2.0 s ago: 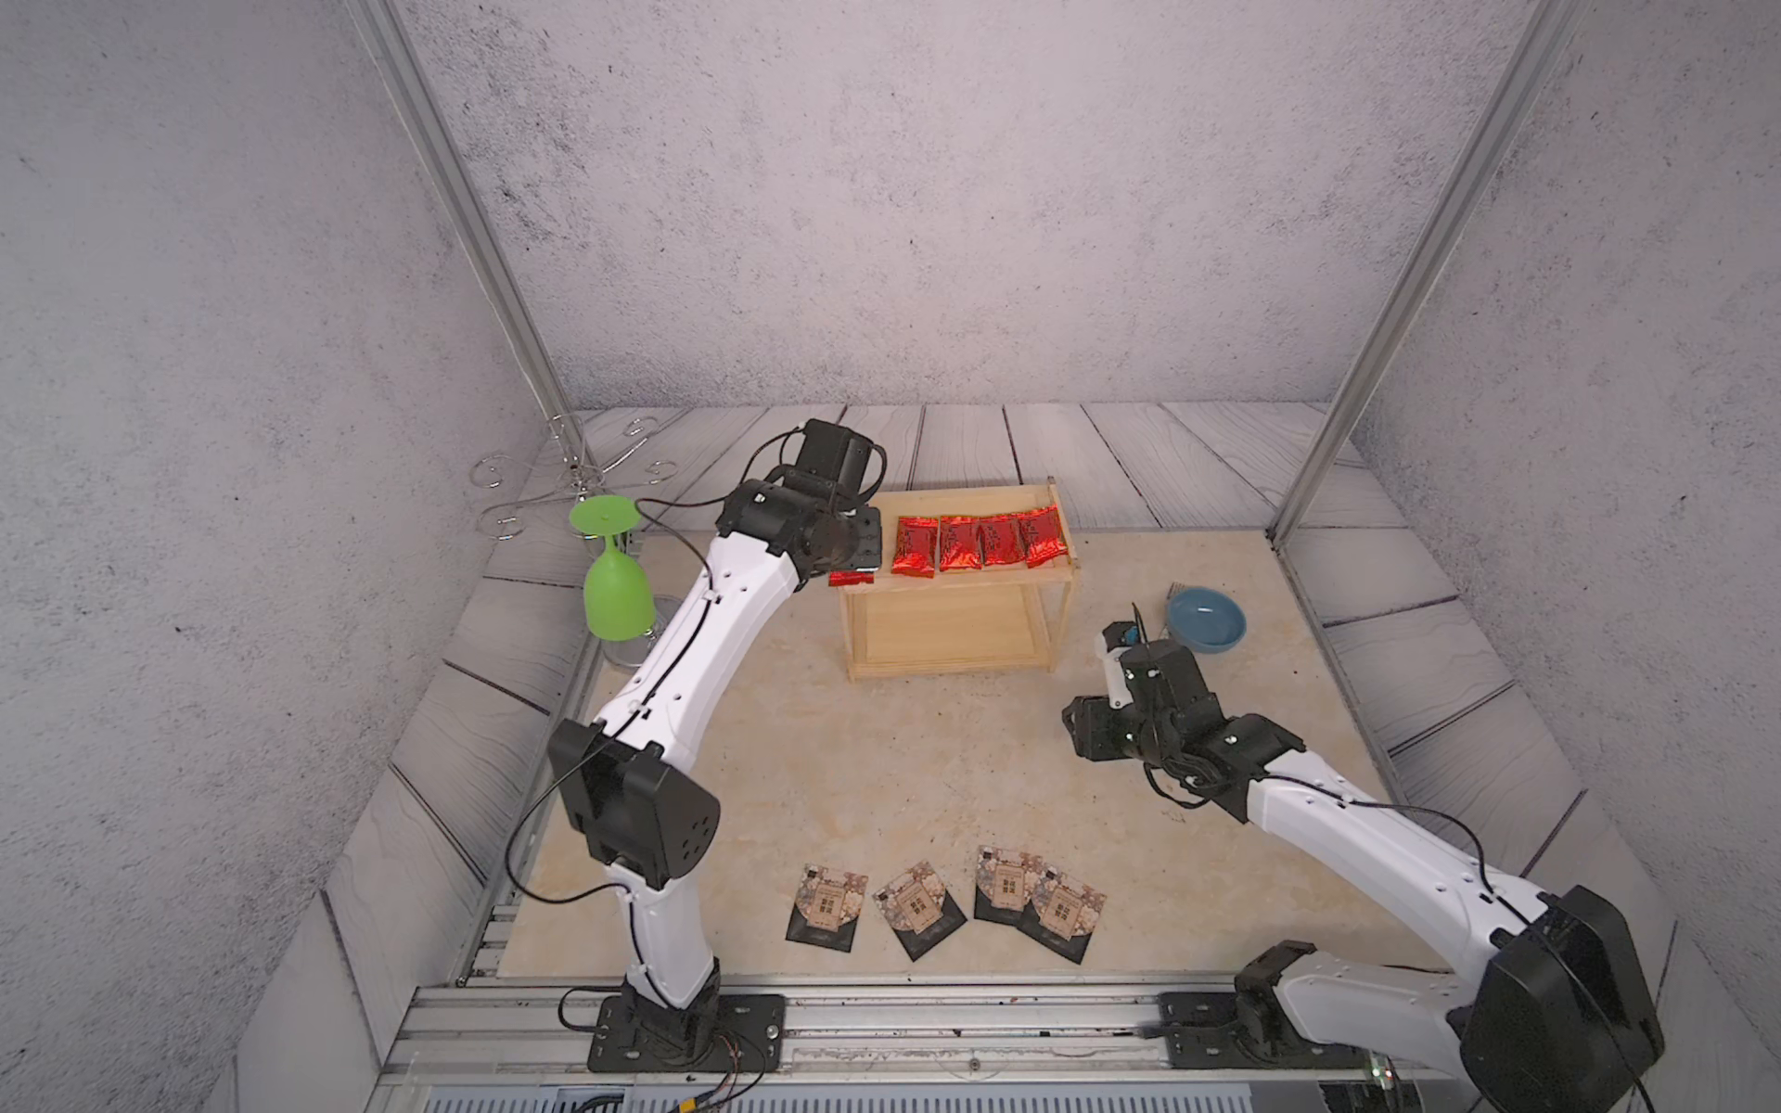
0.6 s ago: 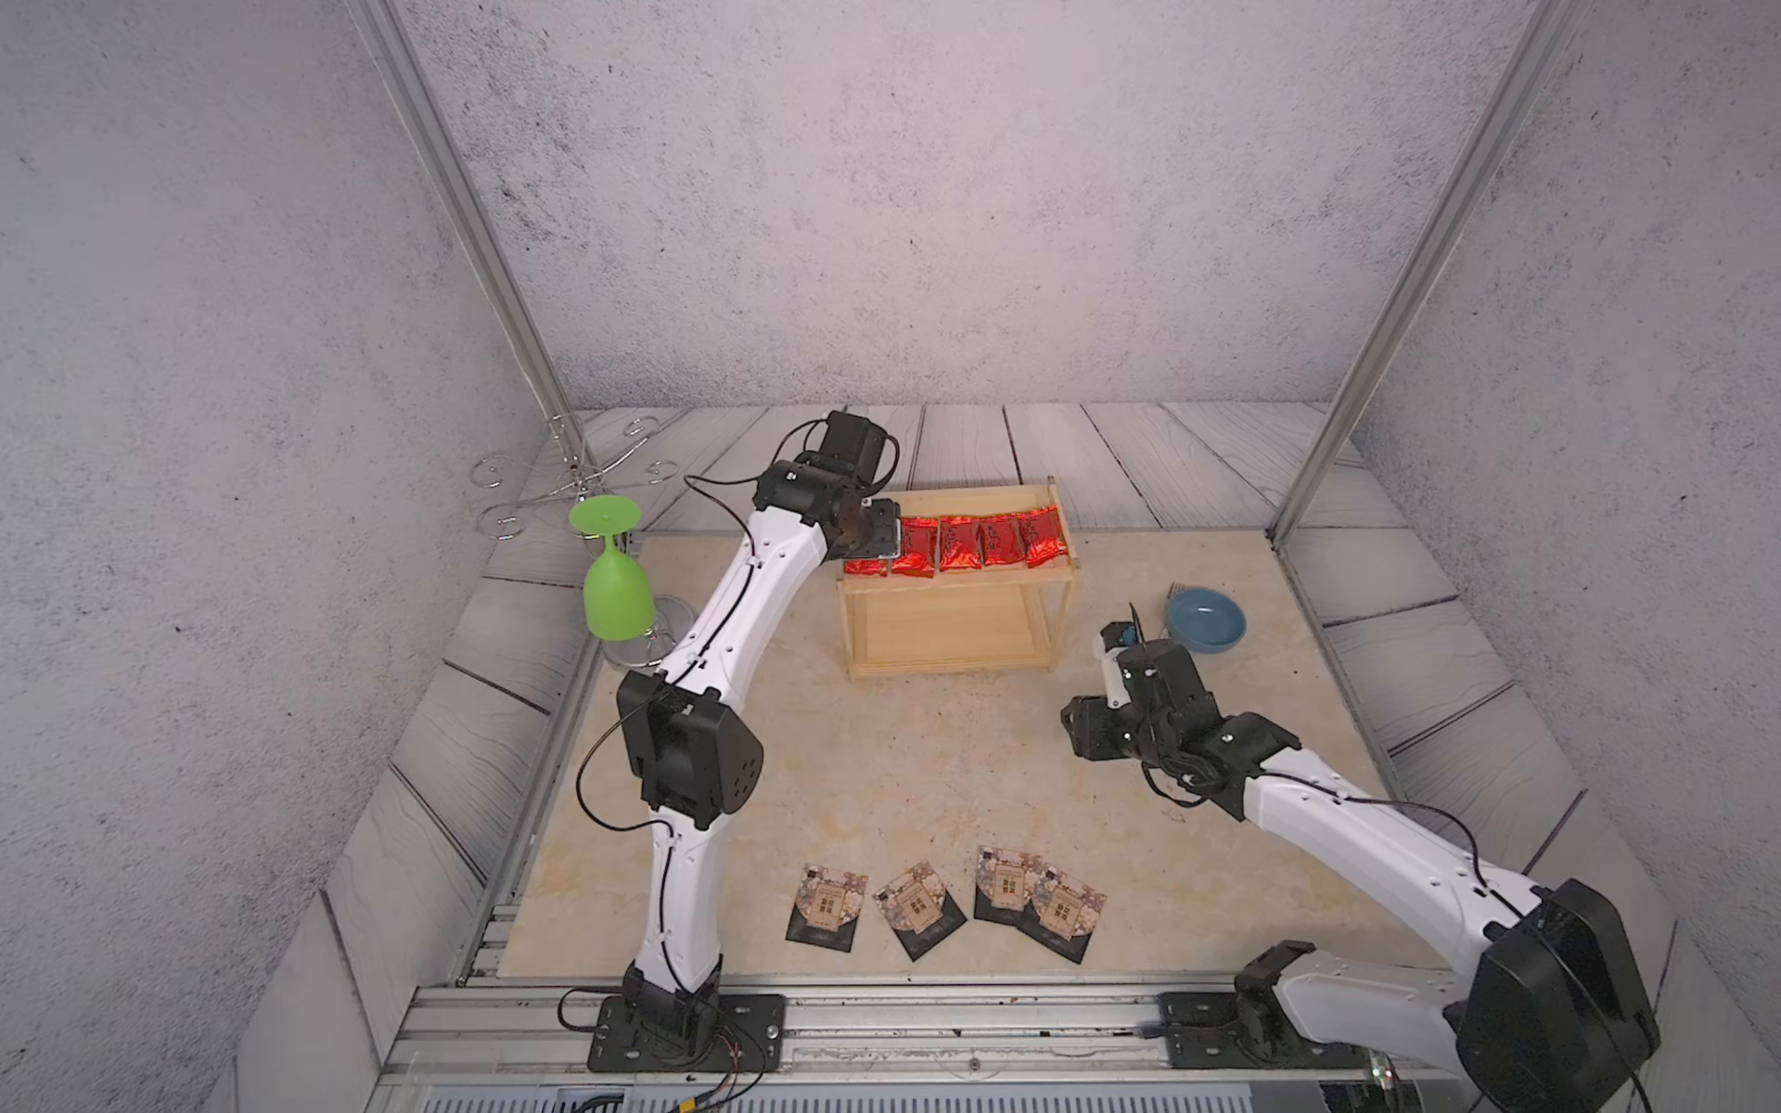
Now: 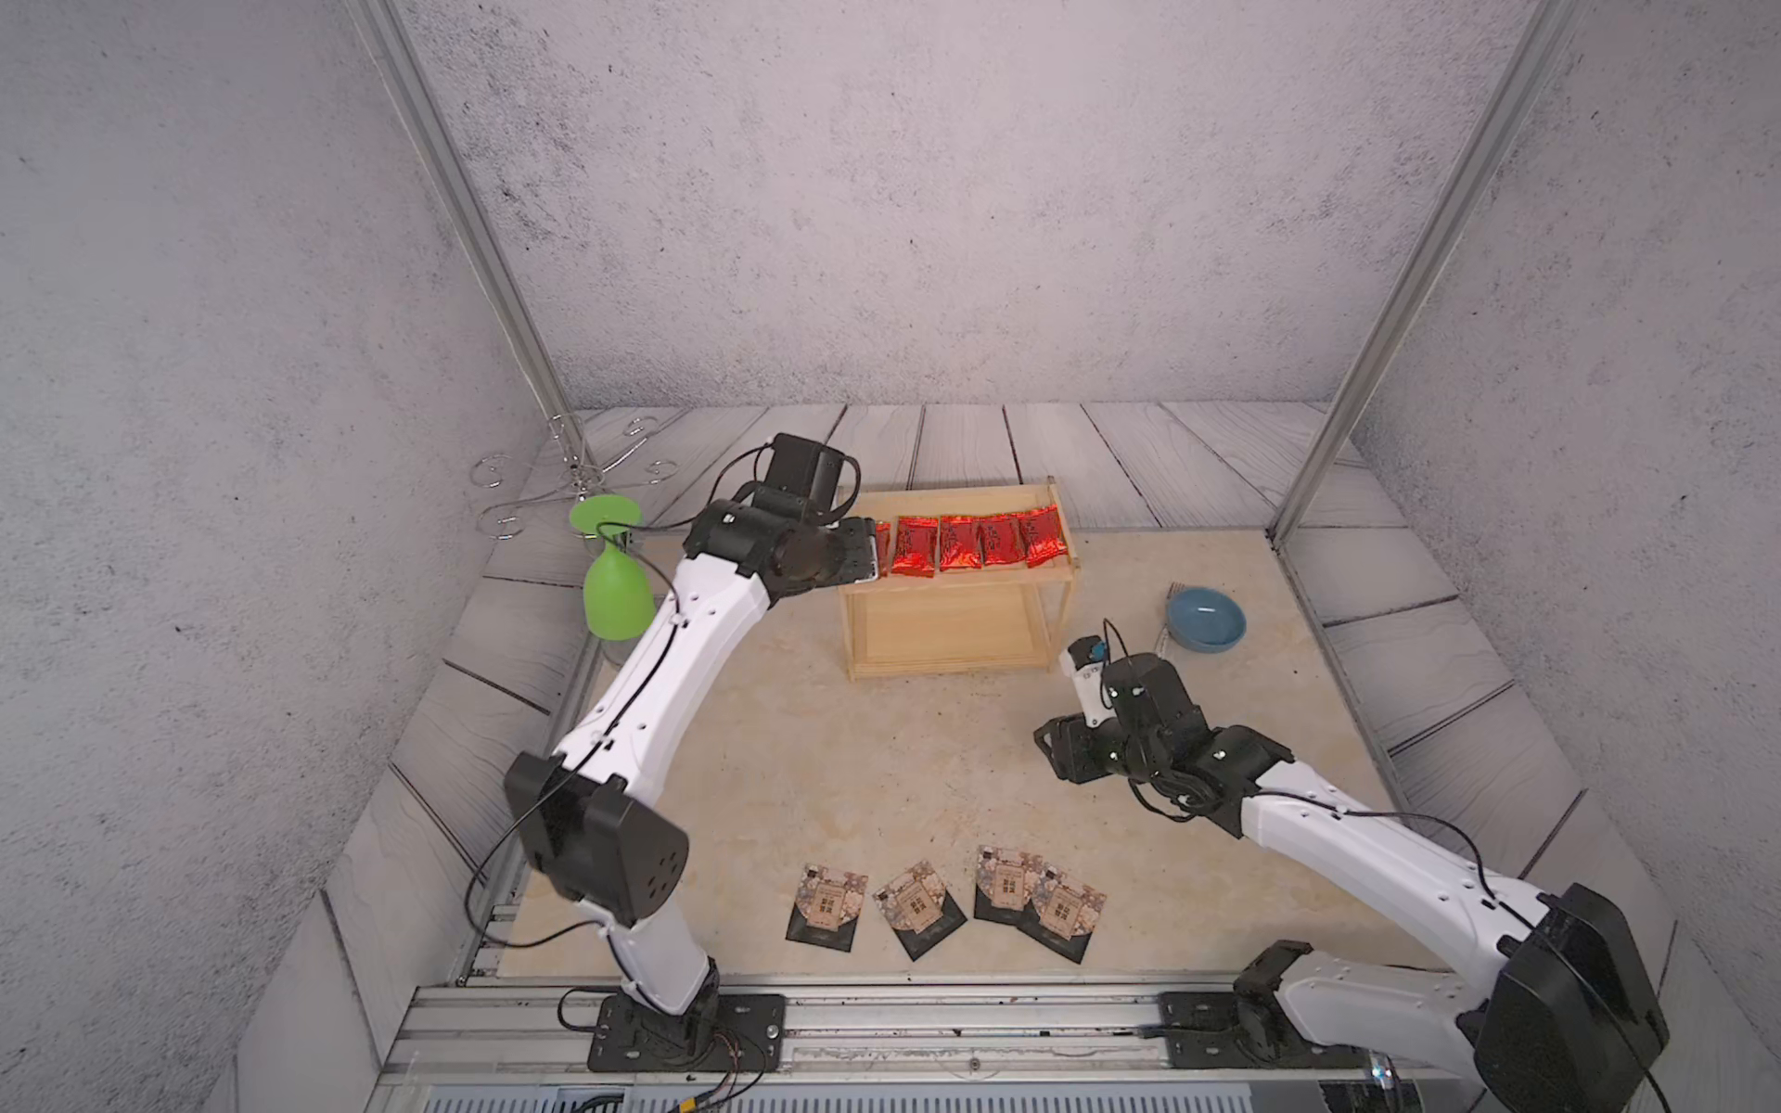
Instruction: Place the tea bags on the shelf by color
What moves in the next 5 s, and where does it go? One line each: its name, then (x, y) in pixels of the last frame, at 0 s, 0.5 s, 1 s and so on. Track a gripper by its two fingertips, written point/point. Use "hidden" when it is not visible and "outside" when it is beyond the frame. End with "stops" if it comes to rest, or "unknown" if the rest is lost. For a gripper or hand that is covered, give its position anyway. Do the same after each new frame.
brown and black tea bag: (921, 910) (921, 910) (920, 910) (918, 886) (919, 849) (921, 832) (923, 832) (924, 832) (930, 823) (941, 807) (932, 779)
robot's left gripper: (825, 564)/(874, 557) (809, 720)/(854, 707) (814, 773)/(856, 755) (816, 800)/(855, 781) (839, 818)/(869, 801) (883, 808)/(908, 797) (892, 811)/(915, 801) (892, 828)/(914, 819) (892, 828)/(915, 818) (874, 795)/(906, 776) (900, 774)/(924, 751)
robot's right gripper: (1034, 739)/(1069, 729) (962, 876)/(986, 839) (921, 906)/(939, 867) (916, 875)/(937, 842) (922, 804)/(946, 780) (945, 777)/(972, 767) (943, 823)/(969, 821) (944, 829)/(968, 832) (938, 823)/(946, 827) (954, 795)/(955, 795) (949, 768)/(949, 768)

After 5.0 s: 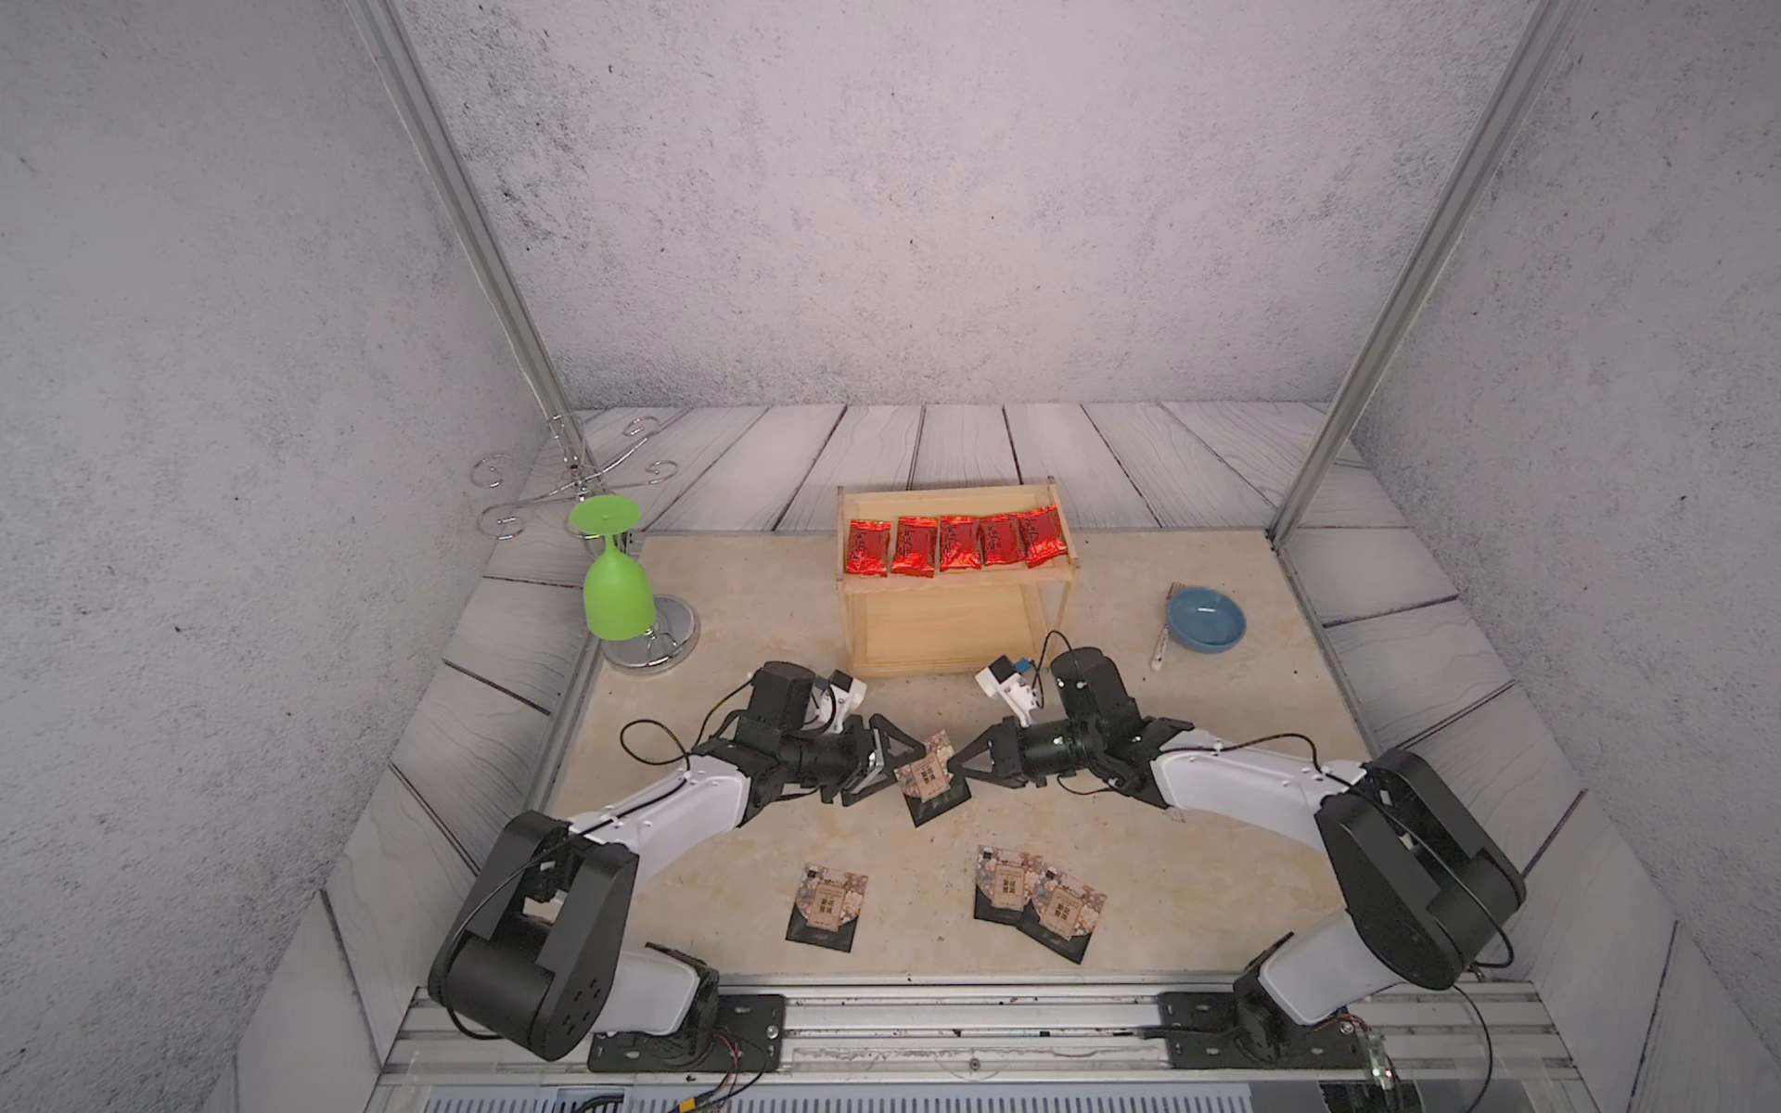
brown and black tea bag: (932, 779) (931, 761) (934, 726) (951, 654) (949, 642) (942, 649) (933, 660) (917, 649) (896, 623) (882, 623) (880, 633)
robot's left gripper: (900, 774)/(924, 751) (908, 761)/(908, 761) (911, 701)/(911, 701) (920, 636)/(920, 635) (921, 626)/(921, 625) (906, 658)/(911, 633) (801, 731)/(842, 696) (774, 761)/(818, 727) stops
robot's right gripper: (949, 768)/(949, 768) (948, 766)/(948, 766) (973, 717)/(989, 730) (983, 670)/(996, 698) (964, 645)/(967, 658) (967, 658)/(967, 658) (955, 673)/(955, 673) (931, 647)/(931, 647) (900, 628)/(901, 629) (888, 627)/(889, 628) (885, 643)/(887, 645)

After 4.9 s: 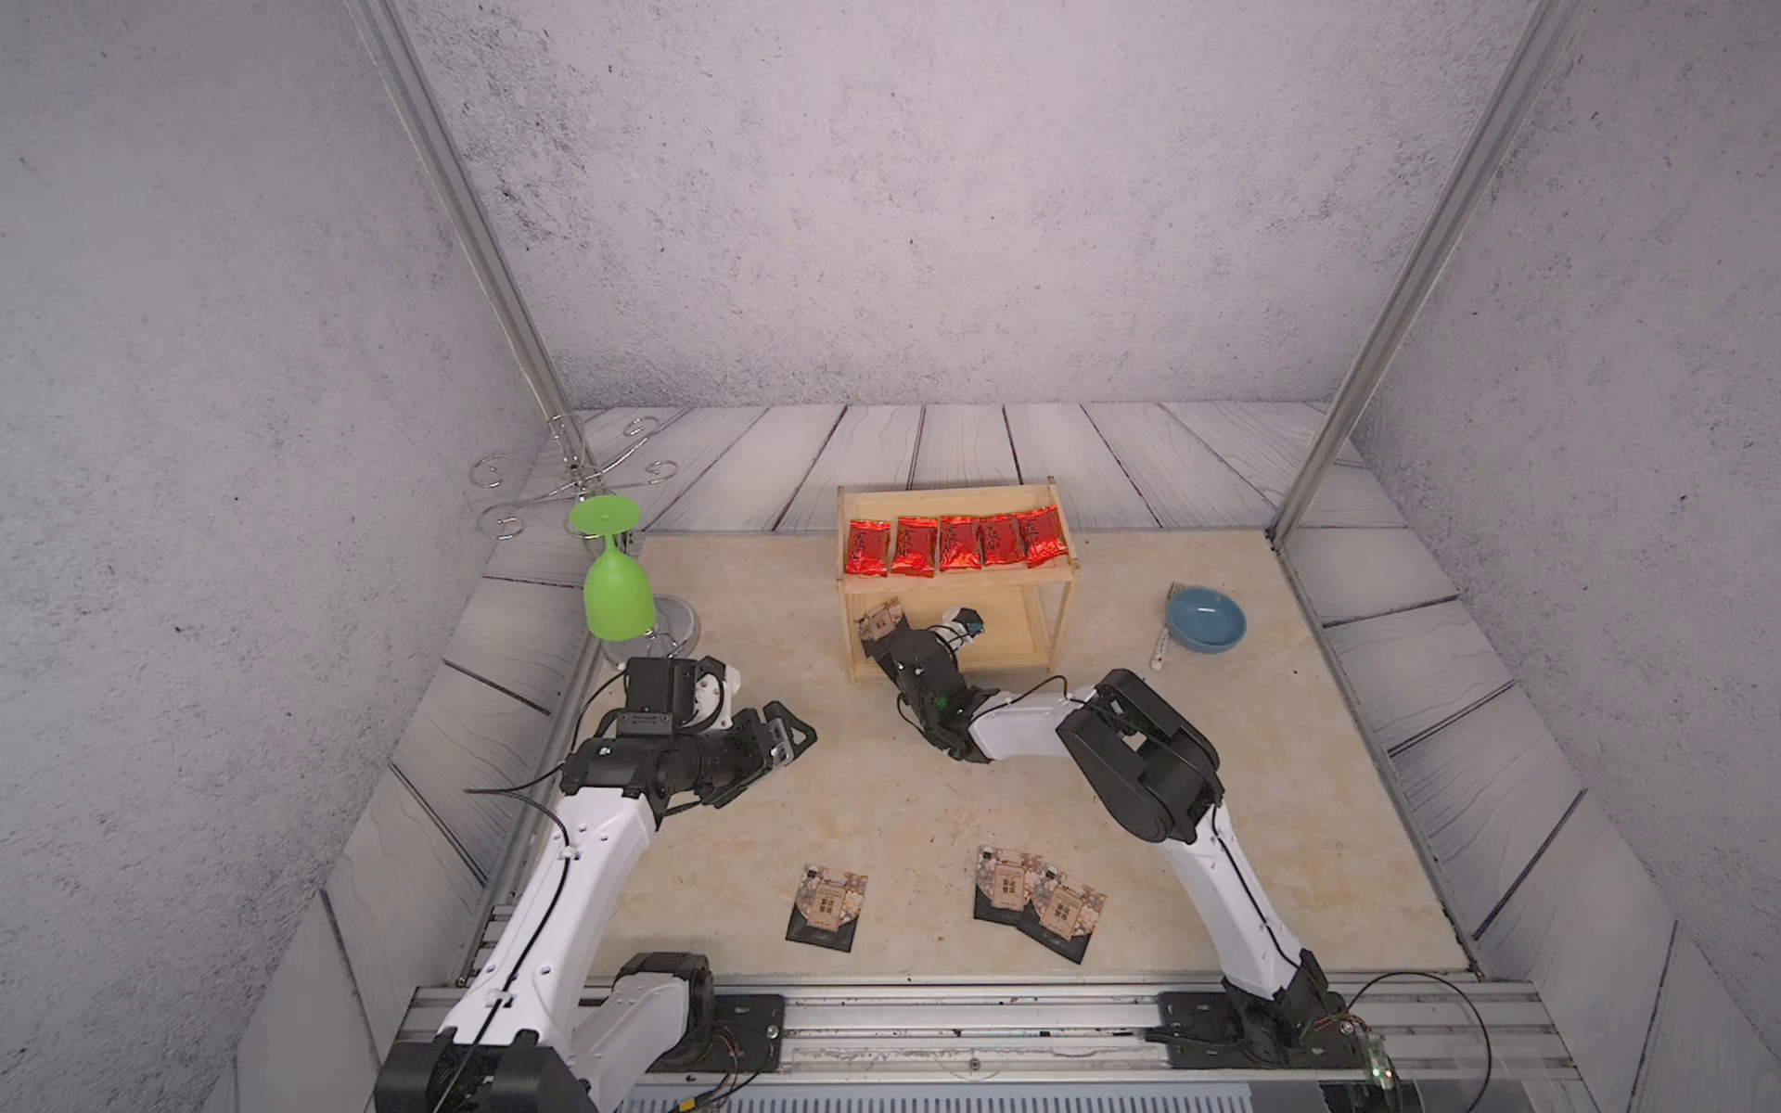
brown and black tea bag: (827, 907) (827, 907) (827, 907) (827, 907) (827, 907) (827, 907) (827, 905) (834, 879) (863, 826) stops
robot's left gripper: (768, 767)/(814, 736) (768, 767)/(814, 736) (768, 767)/(814, 735) (769, 767)/(814, 736) (759, 776)/(805, 742) (744, 795)/(787, 754) (749, 807)/(791, 763) (754, 814)/(794, 769) (785, 834)/(818, 794) (806, 820)/(835, 789) (815, 814)/(838, 790)
robot's right gripper: (887, 636)/(888, 636) (879, 647)/(885, 654) (878, 648)/(889, 662) (878, 660)/(894, 675) (902, 725)/(924, 724) (833, 892)/(859, 845) (825, 908)/(852, 846) (836, 878)/(865, 821) (878, 819)/(912, 774) (880, 808)/(888, 801) (878, 809)/(883, 805)

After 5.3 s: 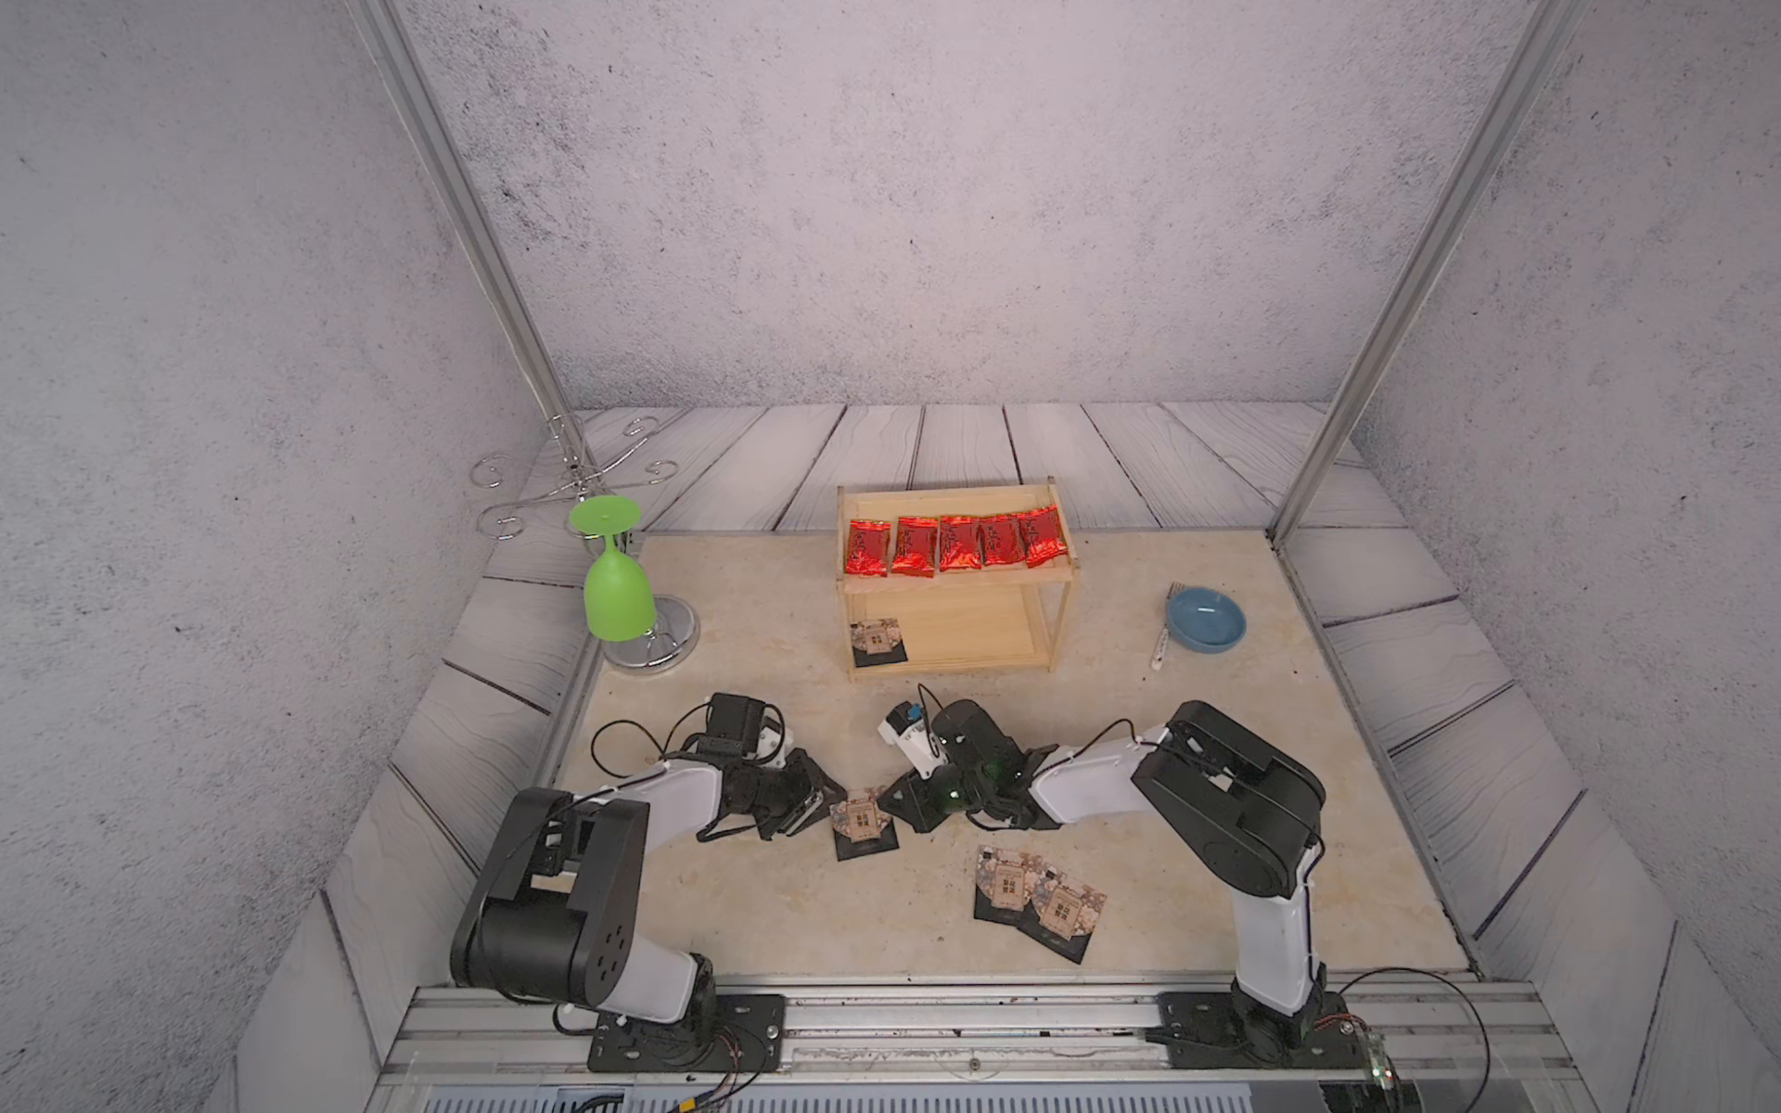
brown and black tea bag: (863, 824) (865, 819) (864, 814) (878, 755) (890, 679) (899, 665) (913, 676) (938, 637) (928, 627) stops
robot's left gripper: (833, 810)/(846, 797) (844, 808)/(845, 808) (841, 798)/(841, 798) (852, 746)/(852, 746) (858, 668)/(859, 668) (869, 655)/(869, 655) (857, 689)/(864, 668) (835, 736)/(850, 716) stops
robot's right gripper: (879, 804)/(884, 801) (883, 798)/(895, 791) (915, 694)/(940, 687) (938, 730)/(968, 734) (917, 691)/(935, 715) (909, 672)/(911, 677) (925, 679)/(925, 679) (942, 643)/(942, 644) (932, 627)/(932, 627) stops

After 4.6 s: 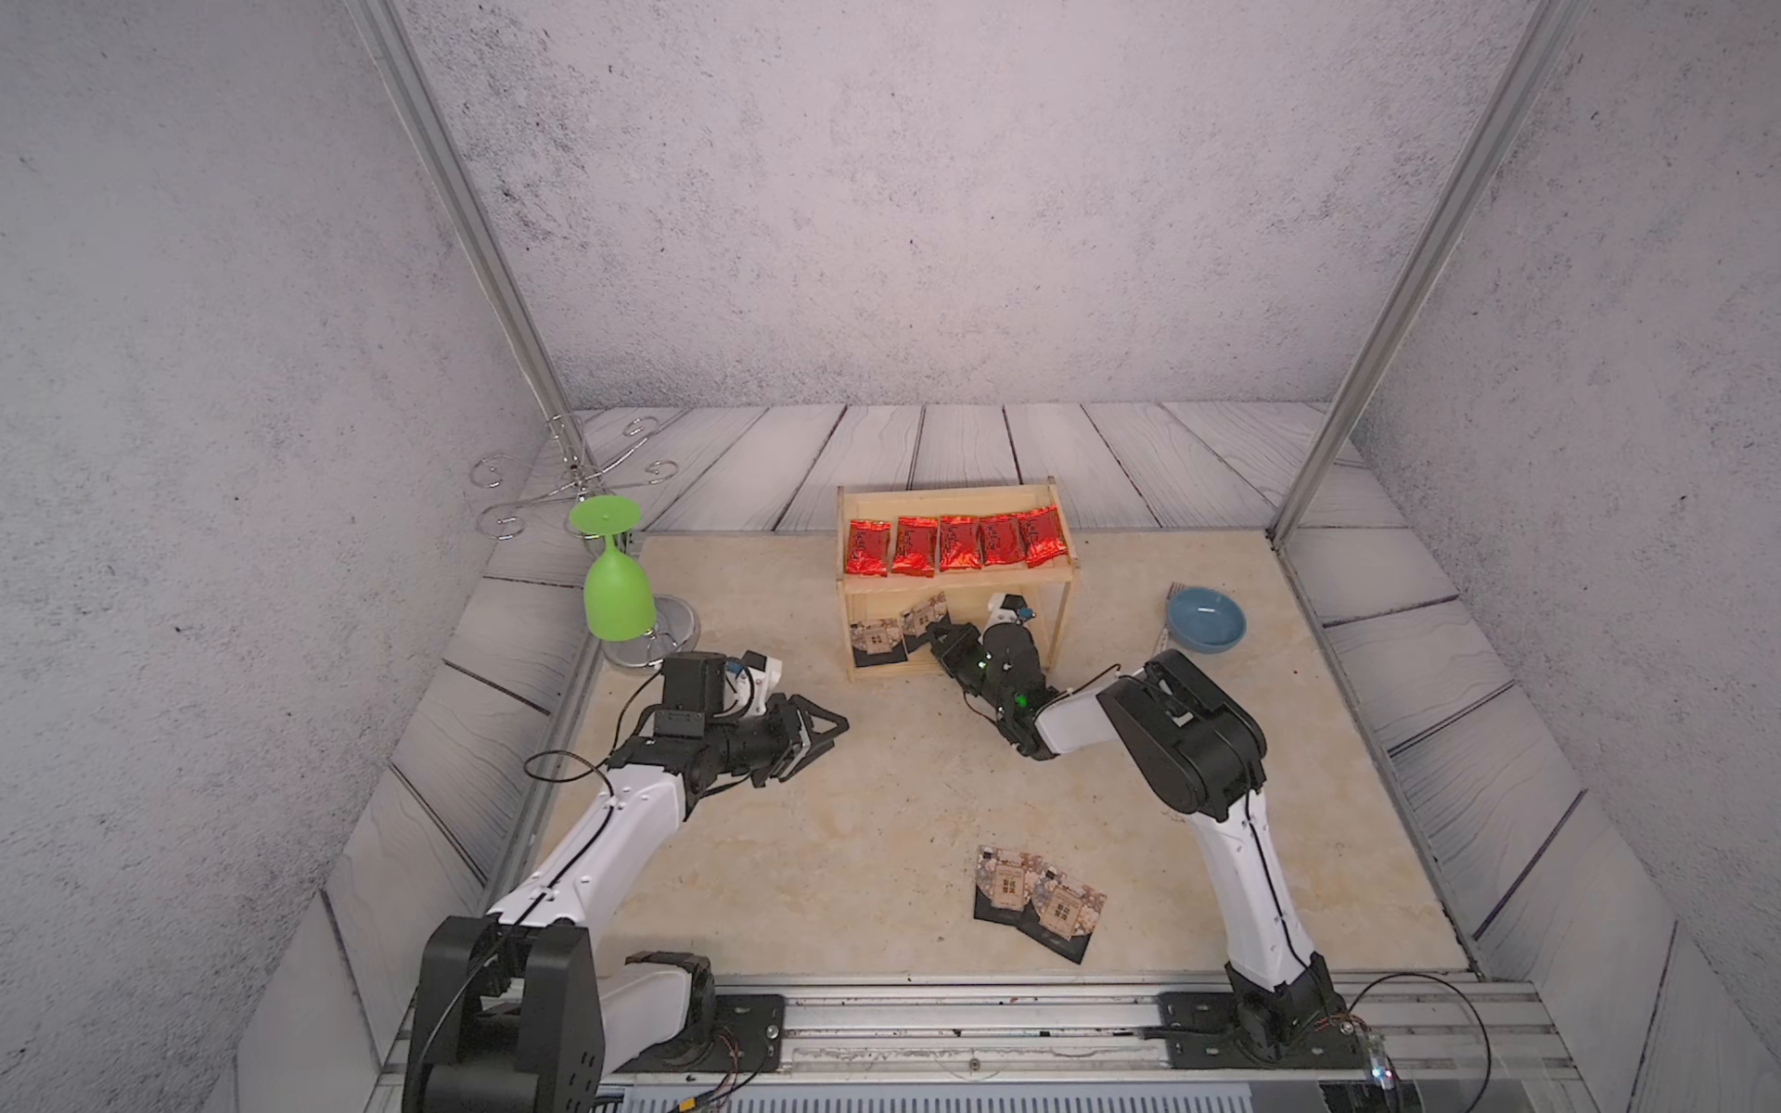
brown and black tea bag: (1007, 888) (1007, 888) (1007, 888) (1007, 888) (1007, 888) (1007, 888) (1007, 888) (1007, 888) (1007, 888) (977, 849) (971, 843)
robot's left gripper: (832, 741)/(846, 724) (833, 741)/(847, 724) (832, 740)/(846, 723) (834, 737)/(846, 720) (834, 734)/(846, 718) (833, 734)/(845, 717) (844, 770)/(870, 750) (875, 816)/(909, 797) (888, 823)/(921, 803) (899, 833)/(928, 810) (921, 832)/(948, 814)
robot's right gripper: (927, 627)/(928, 627) (924, 625)/(924, 626) (923, 636)/(926, 640) (927, 642)/(935, 653) (930, 645)/(940, 655) (935, 666)/(949, 676) (958, 786)/(976, 783) (1026, 901)/(1040, 893) (1010, 891)/(1022, 883) (980, 854)/(992, 846) (988, 837)/(1000, 830)

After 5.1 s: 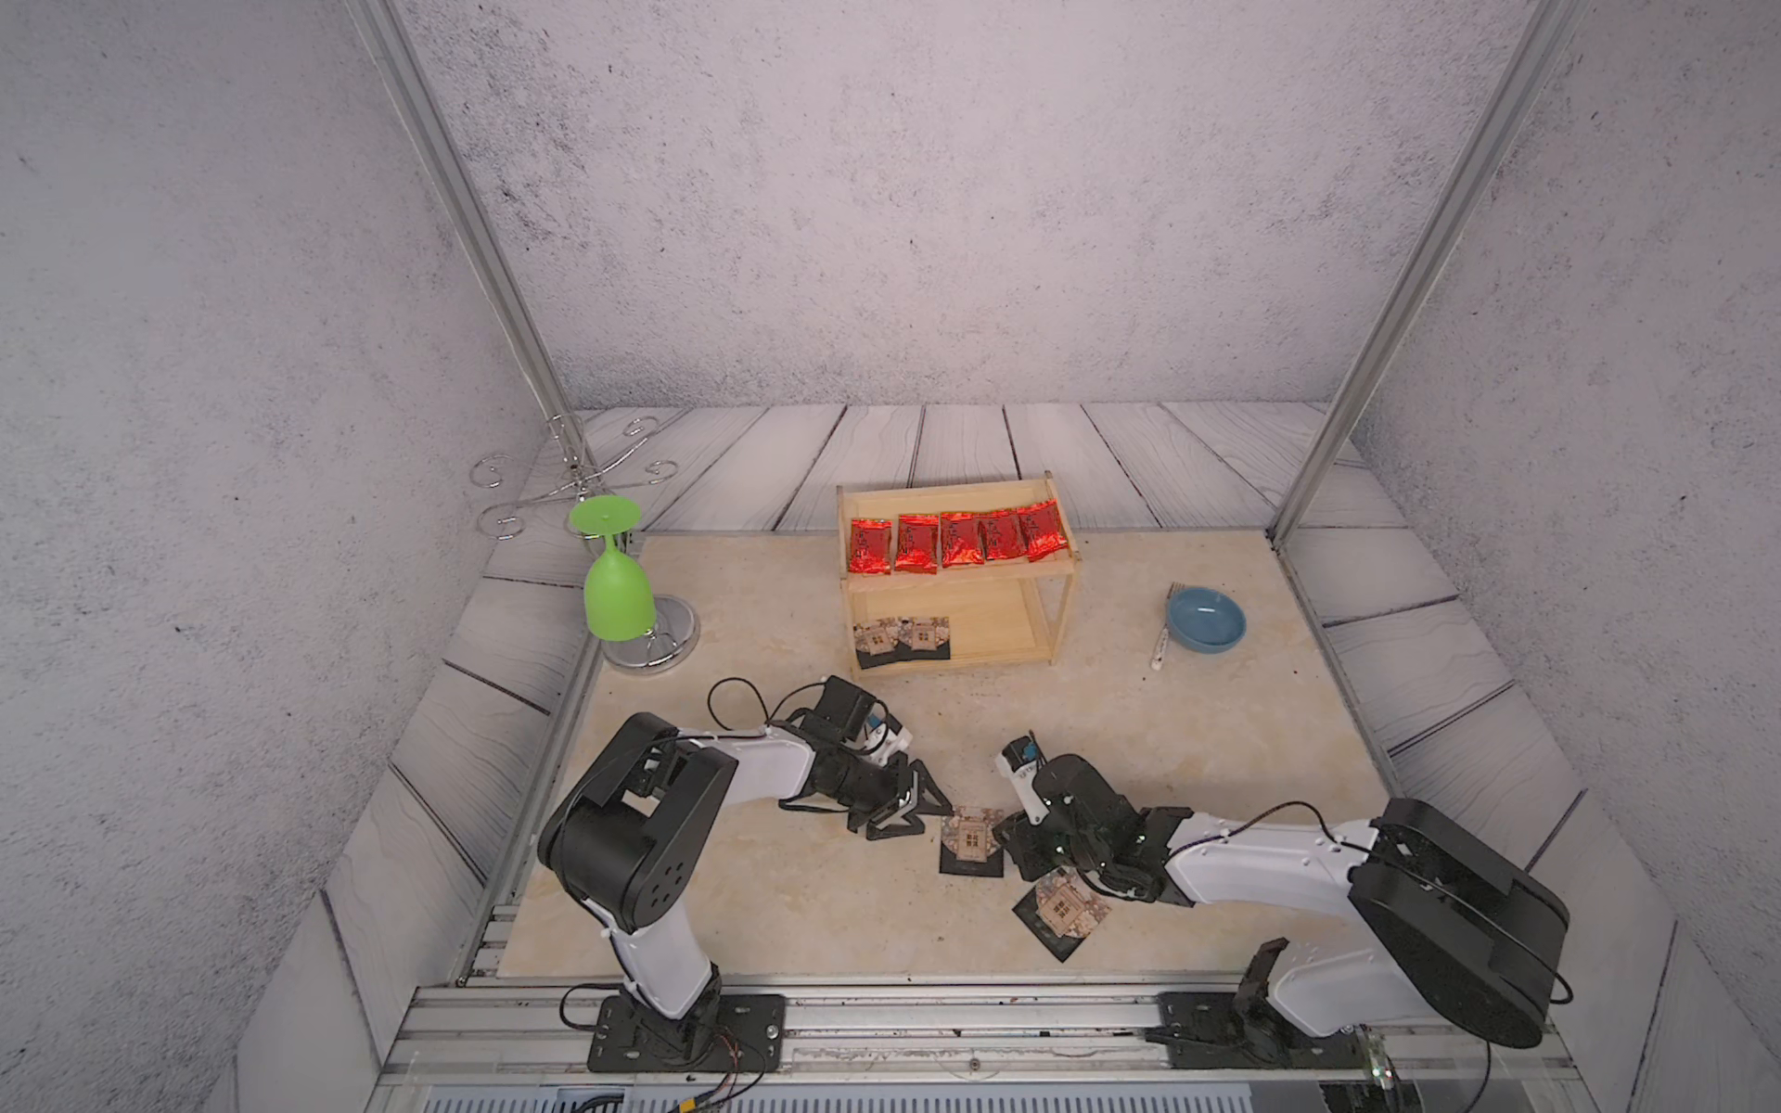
brown and black tea bag: (971, 843) (967, 843) (962, 835) (962, 783) (968, 717) (976, 690) (975, 690) (977, 690) (980, 678) (978, 626) (974, 612)
robot's left gripper: (924, 829)/(952, 812) (941, 830)/(960, 818) (947, 824)/(949, 823) (947, 775)/(947, 775) (946, 699)/(946, 698) (950, 679)/(950, 678) (952, 681)/(952, 680) (952, 686)/(952, 684) (888, 728)/(914, 696) (845, 762)/(877, 732) (843, 765)/(873, 736)
robot's right gripper: (993, 836)/(1005, 830) (987, 827)/(996, 823) (992, 815)/(1012, 808) (992, 745)/(1035, 738) (1003, 734)/(1025, 751) (996, 692)/(1002, 707) (983, 691)/(984, 695) (985, 699)/(985, 699) (990, 682)/(990, 682) (981, 632)/(981, 633) (973, 620)/(974, 621)

